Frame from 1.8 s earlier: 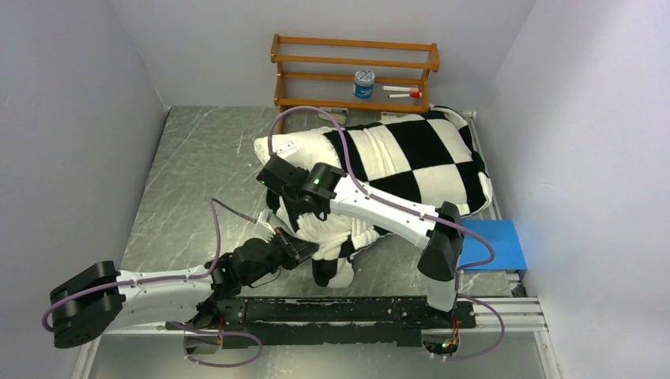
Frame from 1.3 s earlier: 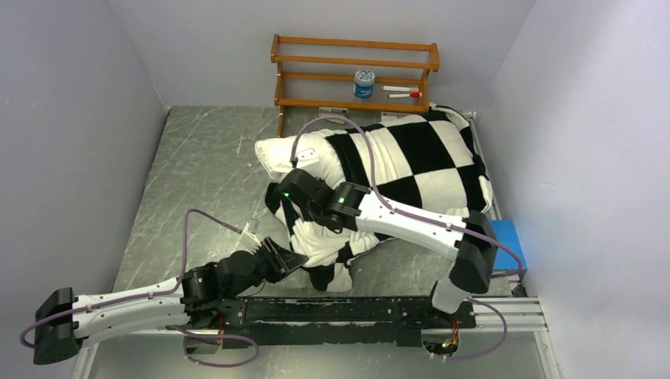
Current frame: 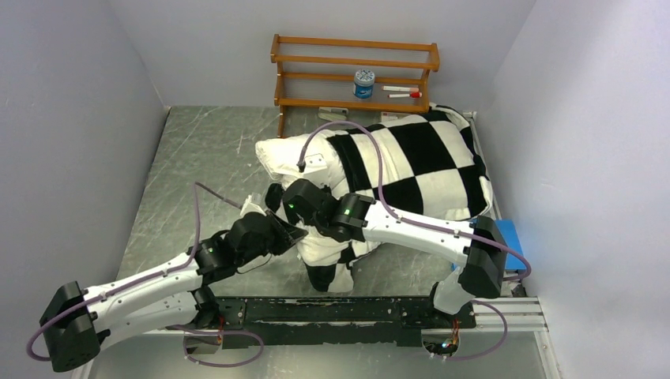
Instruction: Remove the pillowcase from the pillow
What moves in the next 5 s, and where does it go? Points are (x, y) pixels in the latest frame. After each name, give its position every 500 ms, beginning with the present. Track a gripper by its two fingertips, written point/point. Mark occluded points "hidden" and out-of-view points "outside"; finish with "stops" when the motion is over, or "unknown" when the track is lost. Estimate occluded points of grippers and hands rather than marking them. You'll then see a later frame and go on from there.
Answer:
black-and-white checkered pillowcase: (389, 184) (390, 186) (390, 187) (390, 186) (391, 185) (396, 181) (399, 178) (400, 176) (400, 176) (403, 174) (405, 172)
robot's left gripper: (305, 234)/(307, 233) (304, 251)/(305, 251) (320, 259)/(321, 259) (322, 260)/(322, 260) (317, 264)/(318, 264) (304, 279)/(317, 276) (285, 261)/(307, 257) (265, 230)/(293, 222) (302, 225)/(311, 224) (309, 211)/(310, 211) (299, 191)/(300, 191)
robot's right gripper: (310, 205)/(312, 204) (305, 204)/(308, 203) (310, 204)/(312, 203) (308, 200)/(310, 199) (301, 187)/(303, 186) (306, 184)/(308, 184) (313, 174)/(335, 170) (338, 228)/(361, 229) (329, 255)/(349, 257) (317, 252)/(330, 244) (346, 233)/(347, 233)

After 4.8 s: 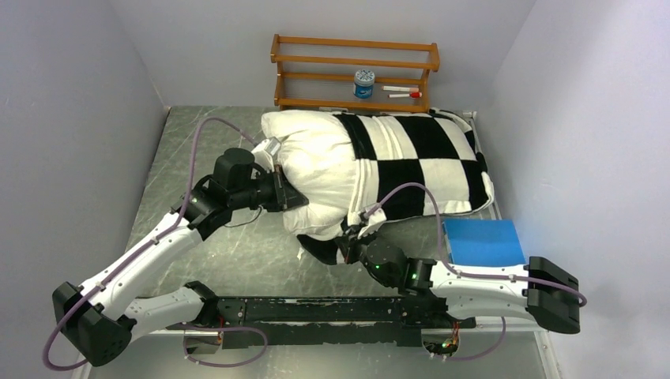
white pillow: (373, 170) (369, 171) (365, 172) (362, 172) (362, 171) (363, 170) (363, 167) (362, 164) (362, 164) (363, 159) (362, 169)
robot's left gripper: (306, 200)/(307, 200) (289, 193)/(290, 193) (282, 188)/(284, 188) (286, 190)/(287, 190) (286, 190)/(287, 190) (286, 191)/(287, 191) (288, 184)/(289, 183) (289, 181)/(291, 181) (288, 178)/(289, 178) (285, 163)/(286, 162) (283, 171)/(285, 170)
robot's right gripper: (335, 234)/(336, 234) (359, 238)/(359, 238) (342, 231)/(356, 233) (307, 233)/(323, 234) (303, 215)/(320, 223) (331, 217)/(347, 228) (346, 208)/(361, 215) (341, 211)/(359, 217) (317, 216)/(338, 217) (329, 205)/(337, 208) (335, 215)/(353, 218)

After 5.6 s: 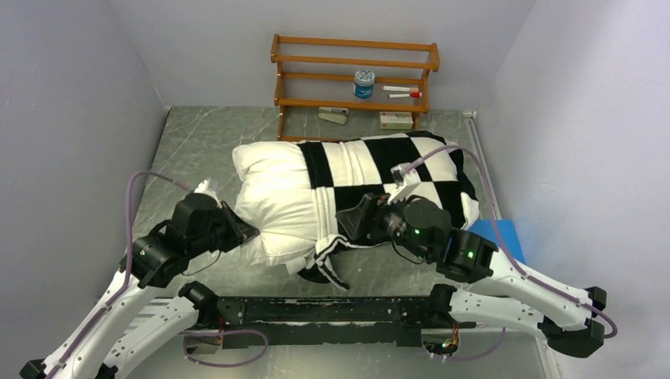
white pillow: (351, 200) (347, 204) (347, 203) (349, 200) (348, 205) (351, 212) (355, 222) (354, 223) (350, 224) stops
robot's left gripper: (255, 230)/(256, 230) (251, 240)/(252, 239) (250, 238)/(251, 237) (234, 229)/(234, 228) (214, 232)/(241, 217) (234, 196)/(266, 189) (266, 209)/(278, 207) (274, 213)/(275, 213) (270, 221)/(271, 221) (265, 220)/(267, 220) (264, 215)/(265, 215)
robot's right gripper: (337, 213)/(360, 207) (312, 230)/(331, 223) (327, 239)/(330, 238) (352, 221)/(355, 221) (320, 174)/(346, 168) (320, 208)/(324, 207) (310, 231)/(315, 230) (302, 193)/(326, 185) (303, 183)/(304, 182) (327, 171)/(332, 170) (343, 207)/(362, 201)

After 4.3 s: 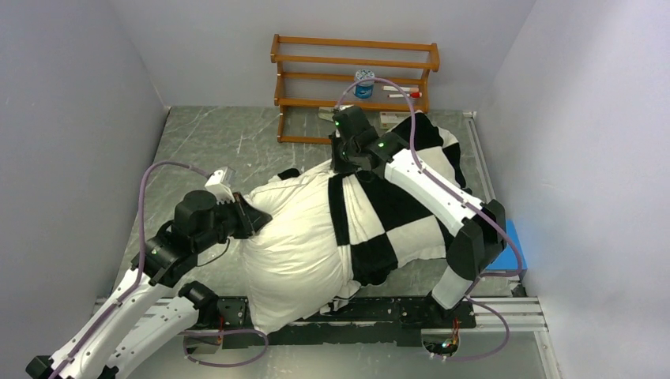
white pillow: (350, 224) (349, 224) (348, 223) (325, 207) (320, 202) (320, 201) (322, 198) (325, 191) (329, 187) (333, 183) (336, 180)
black-and-white checkered pillowcase: (396, 202) (394, 200) (393, 197) (373, 203) (370, 202) (370, 202) (370, 200) (370, 195) (371, 193) (372, 192) (375, 189)
robot's left gripper: (268, 218)/(269, 218) (264, 218)/(266, 218) (267, 205)/(268, 205) (237, 147)/(250, 145) (202, 181)/(235, 175) (229, 232)/(254, 227) (246, 259)/(264, 250) (245, 244)/(261, 228) (249, 224)/(263, 208) (260, 204)/(262, 203) (260, 193)/(261, 192)
robot's right gripper: (335, 165)/(335, 165) (326, 171)/(345, 166) (348, 237)/(360, 233) (325, 210)/(326, 210) (333, 230)/(350, 226) (305, 280)/(322, 276) (296, 245)/(303, 248) (294, 239)/(295, 239) (291, 235)/(291, 235) (317, 230)/(318, 230) (332, 231)/(341, 231)

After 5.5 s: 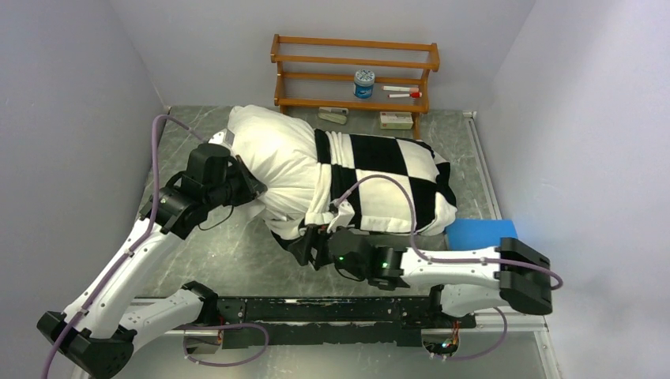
white pillow: (338, 177) (337, 174) (340, 176) (328, 189) (325, 190) (324, 191) (324, 193) (325, 197) (317, 212) (313, 219) (315, 235)
black-and-white checkered pillowcase: (378, 186) (381, 181) (386, 182) (375, 197) (374, 197) (373, 198) (374, 198) (382, 198) (375, 220) (373, 223) (370, 236)
robot's left gripper: (263, 186)/(264, 186) (263, 181)/(264, 180) (262, 170)/(264, 170) (244, 208)/(246, 208) (244, 211)/(245, 211) (242, 214)/(243, 214) (242, 216)/(243, 215) (239, 219)/(241, 218) (229, 238)/(230, 238) (191, 219)/(216, 208) (248, 194)/(277, 193)
robot's right gripper: (290, 246)/(310, 242) (304, 215)/(309, 216) (339, 222)/(351, 225) (329, 215)/(352, 214) (325, 243)/(344, 243) (363, 228)/(371, 230) (330, 232)/(337, 232) (371, 226)/(373, 226) (338, 177)/(367, 173) (310, 202)/(327, 198) (302, 244)/(315, 240)

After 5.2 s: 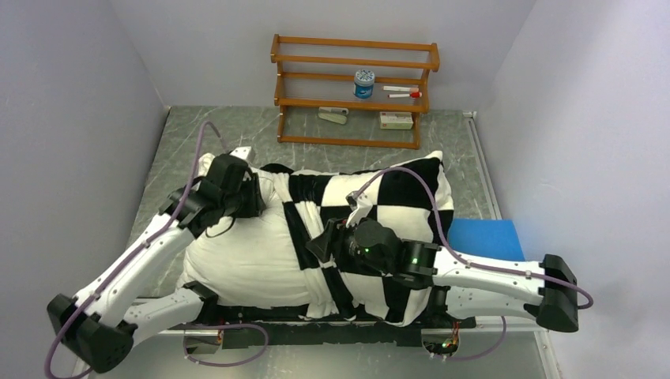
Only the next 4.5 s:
robot's left gripper: (254, 208)/(264, 208) (255, 222)/(256, 222) (252, 227)/(253, 227) (252, 227)/(253, 227) (251, 227)/(252, 227) (251, 224)/(252, 224) (249, 225)/(250, 224) (250, 223)/(250, 222) (247, 220)/(248, 220) (238, 197)/(264, 192)
robot's right gripper: (307, 245)/(322, 241) (320, 160)/(349, 158) (309, 187)/(313, 186) (341, 177)/(345, 176) (302, 194)/(313, 190) (352, 176)/(352, 176) (315, 186)/(332, 181) (351, 178)/(351, 178) (354, 174)/(374, 171) (378, 198)/(400, 198)

